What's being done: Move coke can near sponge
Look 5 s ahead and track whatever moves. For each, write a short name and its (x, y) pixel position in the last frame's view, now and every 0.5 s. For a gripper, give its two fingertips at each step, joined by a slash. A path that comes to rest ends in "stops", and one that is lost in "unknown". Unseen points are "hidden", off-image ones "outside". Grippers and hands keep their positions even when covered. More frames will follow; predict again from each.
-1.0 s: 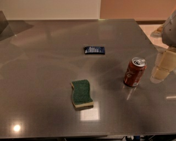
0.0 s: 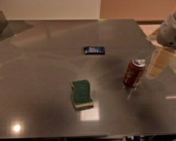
red coke can: (135, 72) (135, 72) (135, 72) (134, 72) (133, 73) (124, 75) (114, 77) (106, 79) (103, 82) stops
robot gripper: (147, 38)/(149, 78) (141, 43)/(144, 80) (137, 48)/(142, 83) (135, 56)/(138, 81) (133, 60)/(134, 77) (122, 62)/(124, 78) (112, 63)/(115, 80) (104, 65)/(107, 82) (100, 69)/(104, 86) (100, 66)/(106, 88) (99, 57)/(112, 97)

